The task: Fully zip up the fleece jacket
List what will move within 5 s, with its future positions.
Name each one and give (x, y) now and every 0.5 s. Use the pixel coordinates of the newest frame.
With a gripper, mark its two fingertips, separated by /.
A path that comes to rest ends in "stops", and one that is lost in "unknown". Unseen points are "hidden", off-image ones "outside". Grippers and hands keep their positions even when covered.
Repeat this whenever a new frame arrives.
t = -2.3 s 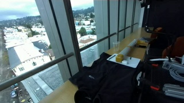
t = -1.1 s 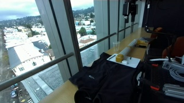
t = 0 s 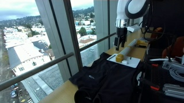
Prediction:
zipper pull: (116, 64) (116, 64) (116, 64) (116, 64) (116, 64) (116, 64) (116, 64) (118, 64) (117, 64) (115, 68) (113, 71)
gripper: (122, 47)/(118, 51) (124, 54)/(120, 58) (122, 59)/(118, 63) (119, 61)/(115, 65) (118, 62)/(115, 66) (119, 61)/(116, 66) (119, 63)/(117, 65) (118, 64)/(118, 65) (117, 66)/(117, 66) (116, 68)/(116, 68) (114, 71)/(114, 72)

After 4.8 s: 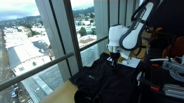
zipper pull: (114, 70) (111, 72) (108, 75) (103, 81) (98, 89) (93, 92) (89, 94) (87, 98) (88, 98) (91, 97) (93, 95)
gripper: (115, 70)/(114, 71) (112, 73)/(112, 73) (109, 75)/(109, 76) (105, 81)/(105, 81) (101, 88)/(101, 89) (96, 93)/(96, 94) (92, 94)/(92, 95) (91, 98)/(90, 99) (92, 98)/(91, 99) (96, 92)/(95, 93) (101, 85)/(99, 89)

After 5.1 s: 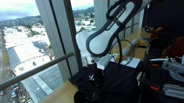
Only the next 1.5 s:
gripper: (102, 83)/(100, 88) (112, 64)/(109, 71) (116, 49)/(113, 53) (118, 40)/(116, 44)

